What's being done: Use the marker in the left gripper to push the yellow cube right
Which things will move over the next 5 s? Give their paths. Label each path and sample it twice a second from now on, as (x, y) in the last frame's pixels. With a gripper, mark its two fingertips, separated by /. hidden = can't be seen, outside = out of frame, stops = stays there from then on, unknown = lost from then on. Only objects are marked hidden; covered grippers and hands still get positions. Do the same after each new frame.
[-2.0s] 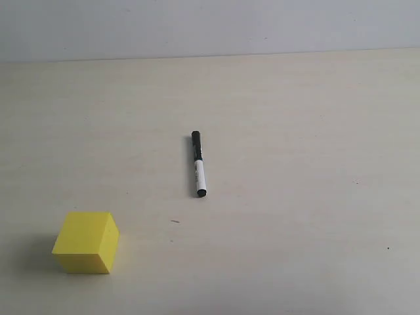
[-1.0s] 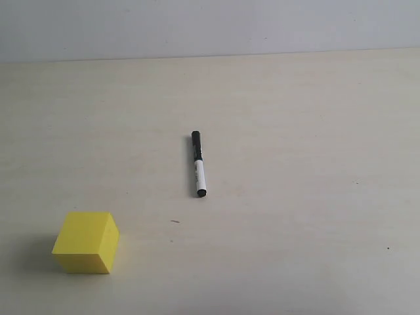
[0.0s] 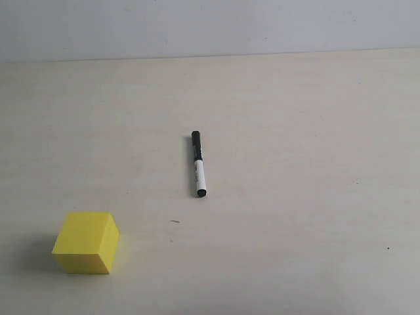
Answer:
robot's left gripper: outside outside outside (89, 186)/(89, 186) (182, 160)/(182, 160) (188, 165)/(210, 164) (189, 163)/(213, 163) (190, 169)/(214, 170) (193, 172)/(218, 172) (192, 176)/(216, 176) (192, 176)/(216, 176)

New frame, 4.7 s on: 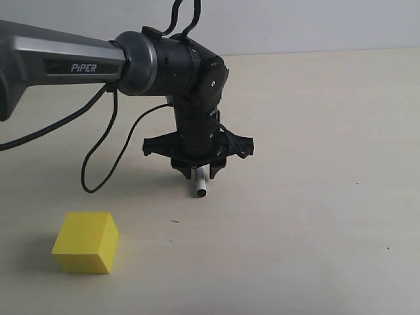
black and white marker: (199, 163) (199, 163) (198, 161) (189, 127) hidden hidden hidden (0, 222) (0, 228) (1, 239) (1, 244)
robot's left gripper: (192, 176)/(216, 176) (191, 176)/(216, 176) (195, 179)/(207, 180) (187, 130)/(200, 132) (57, 133)/(73, 137) outside outside outside outside outside outside

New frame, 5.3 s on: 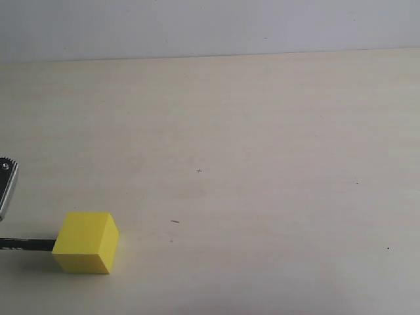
black and white marker: (3, 243) (12, 244) (27, 245) (43, 247) (41, 240) (34, 235) (53, 236) (90, 228) (105, 227) (108, 227) (119, 232)
yellow cube: (86, 243) (93, 243) (106, 242) (123, 241) (123, 241) (145, 238) (172, 238) (186, 234) (188, 233) (188, 233) (201, 236)
robot's left gripper: outside outside outside (18, 243)/(13, 258) (4, 237)/(1, 252) (18, 228)/(14, 243) (65, 223)/(62, 239) (88, 220)/(87, 235) (79, 228)/(78, 243) (81, 229)/(79, 244) (106, 225)/(105, 239)

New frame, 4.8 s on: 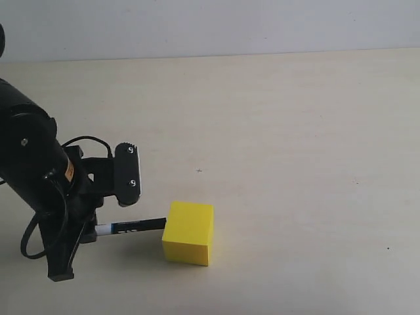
black and white marker: (114, 228) (127, 238) (165, 238) (175, 246) (185, 250) (184, 247) (179, 244) (196, 242) (214, 245) (200, 246) (195, 242)
yellow cube: (188, 233) (219, 240) (249, 239) (261, 238) (267, 239) (272, 240) (278, 240) (290, 241) (299, 240) (306, 240) (306, 240)
robot's left gripper: (90, 229)/(89, 244) (105, 238)/(102, 253) (131, 249)/(130, 265) (148, 250)/(147, 267) (167, 248)/(167, 264) (158, 247)/(156, 263) (165, 237)/(164, 253) (160, 246)/(160, 261) (206, 237)/(207, 253) (170, 247)/(170, 263) (175, 239)/(175, 255)

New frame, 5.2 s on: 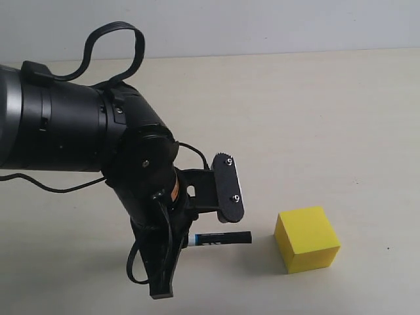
black and white marker: (198, 240) (217, 239) (208, 246) (222, 248) (255, 235) (254, 217) (252, 199) (228, 178) (192, 164) (192, 168) (192, 169)
yellow cube: (306, 240) (306, 240) (314, 238) (314, 238) (331, 235) (343, 234) (354, 232) (360, 232) stops
robot's left gripper: (175, 239)/(175, 255) (195, 244)/(197, 259) (187, 248)/(188, 263) (201, 248)/(202, 264) (233, 237)/(235, 252) (245, 234)/(248, 249) (259, 230)/(263, 246) (191, 160)/(203, 162) (188, 179)/(200, 178) (190, 182)/(202, 181) (181, 187)/(212, 185)

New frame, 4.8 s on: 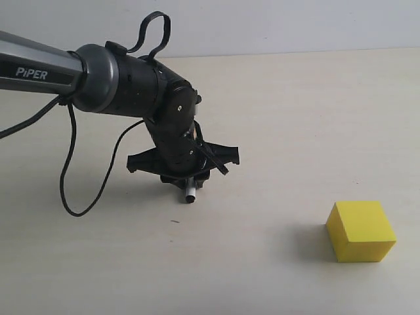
robot's left gripper: (186, 188)/(205, 187) (180, 178)/(218, 177) (195, 123)/(195, 123) (137, 113)/(138, 113) (113, 113)/(113, 113) (12, 73)/(12, 73) outside outside outside outside outside

